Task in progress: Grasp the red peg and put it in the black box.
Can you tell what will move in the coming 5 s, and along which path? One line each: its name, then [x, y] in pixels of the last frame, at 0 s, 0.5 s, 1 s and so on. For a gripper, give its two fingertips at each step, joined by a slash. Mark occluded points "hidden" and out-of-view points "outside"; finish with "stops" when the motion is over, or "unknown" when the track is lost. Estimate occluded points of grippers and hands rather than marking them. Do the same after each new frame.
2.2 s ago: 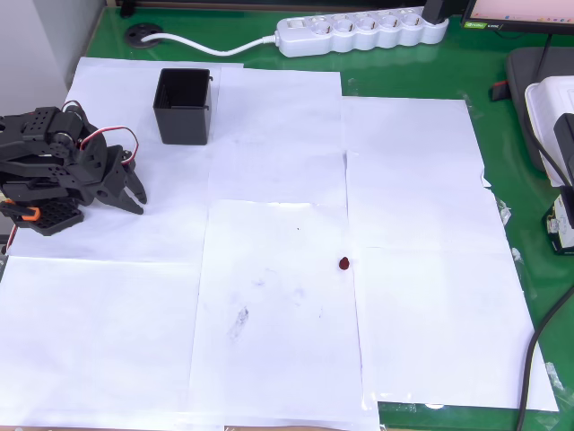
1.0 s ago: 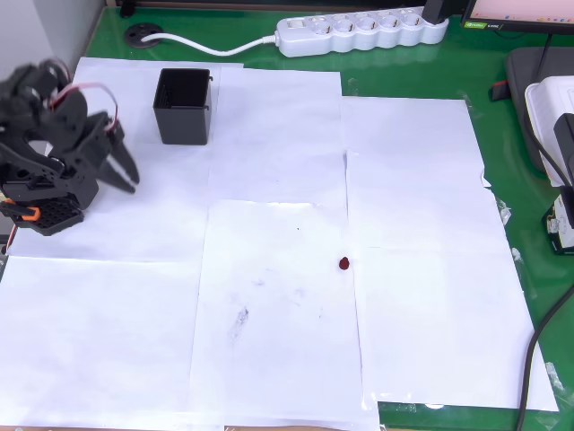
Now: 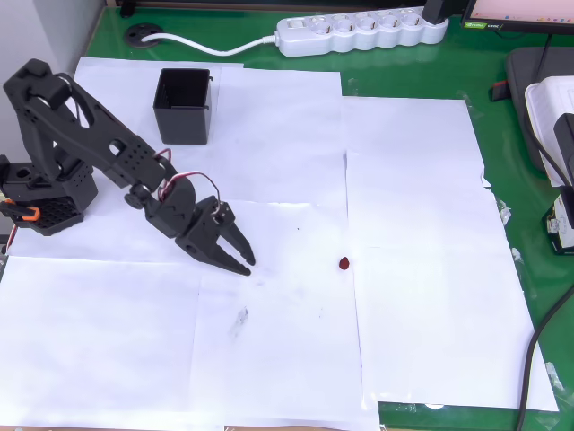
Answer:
black robot gripper: [249, 274]/[254, 264] [258, 272]/[261, 263] [269, 276]/[272, 267] [283, 279]/[287, 270] [297, 277]/[300, 259] [312, 270]/[316, 230] [333, 271]/[336, 228] [341, 266]/[342, 224] [345, 251]/[343, 211] [346, 247]/[343, 206] [342, 272]/[344, 229]

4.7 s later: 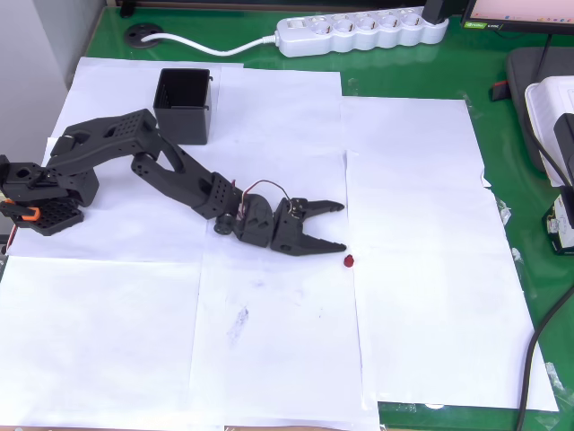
red peg: [349, 261] [350, 261] [350, 261] [350, 261] [350, 262] [350, 262] [348, 237] [347, 213] [267, 85] [200, 68] hidden
black robot gripper: [346, 248]/[343, 207] [340, 284]/[344, 240] [344, 289]/[348, 245] [347, 294]/[352, 249] [348, 292]/[354, 256] [350, 279]/[355, 254] [349, 250]/[353, 230] [348, 222]/[350, 207] [267, 96]/[267, 80] [199, 79]/[199, 64] [189, 111]/[190, 98]

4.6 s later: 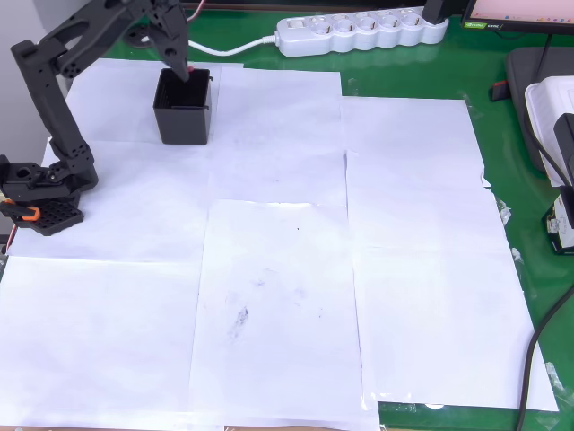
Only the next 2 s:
black robot gripper: [187, 81]/[187, 66] [190, 118]/[190, 106] [193, 156]/[193, 146] [168, 187]/[169, 178] [142, 203]/[143, 194]

